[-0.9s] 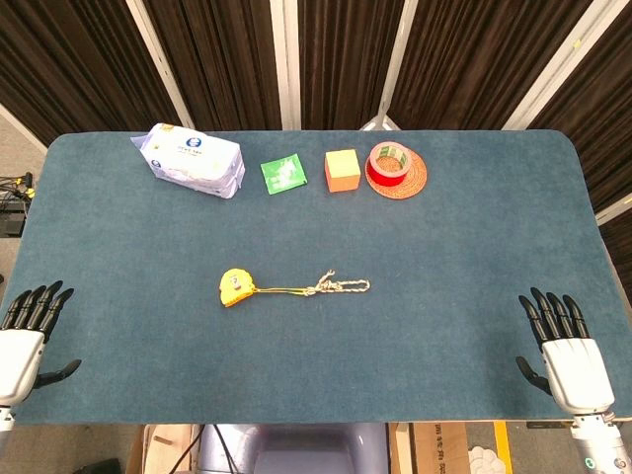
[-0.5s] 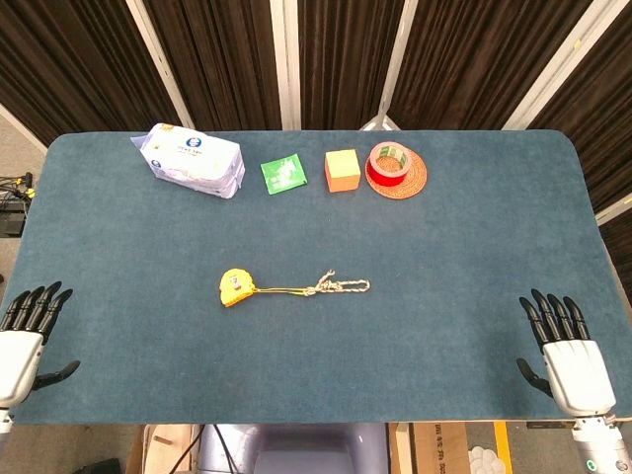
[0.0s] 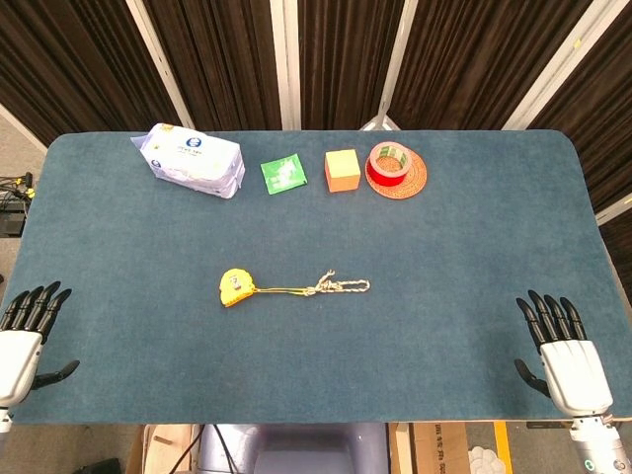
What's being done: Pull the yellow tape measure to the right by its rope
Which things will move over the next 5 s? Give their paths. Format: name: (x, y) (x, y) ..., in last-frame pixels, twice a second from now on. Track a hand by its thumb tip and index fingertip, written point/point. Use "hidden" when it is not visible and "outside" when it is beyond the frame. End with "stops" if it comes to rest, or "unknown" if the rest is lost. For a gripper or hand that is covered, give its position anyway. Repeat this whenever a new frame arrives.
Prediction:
left robot hand: (78, 362)/(71, 290) (79, 361)/(72, 289) (81, 360)/(73, 287) (82, 358)/(73, 286) (81, 357)/(72, 285) (82, 356)/(72, 284) (85, 355)/(76, 283) stops
right robot hand: (515, 360)/(517, 299) (512, 359)/(515, 298) (467, 335)/(464, 291) (417, 315)/(411, 285) (376, 302)/(370, 282) (365, 294)/(361, 283) stops

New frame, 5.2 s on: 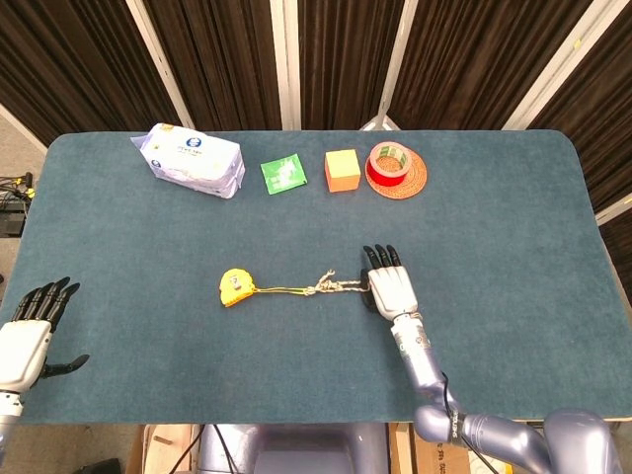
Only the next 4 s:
yellow tape measure: (237, 287) (249, 288) (287, 287) (342, 282) (402, 274) (456, 267) (462, 267) stops
braided rope loop: (336, 285) (350, 278) (388, 267) (442, 253) (503, 240) (561, 230) (554, 254) stops
right robot hand: (365, 291)/(363, 285) (384, 282)/(382, 275) (423, 268)/(421, 261) (478, 251)/(478, 244) (540, 236)/(542, 229) (597, 226)/(600, 219) (574, 238)/(591, 196) (532, 266)/(541, 216) (517, 320)/(520, 266)

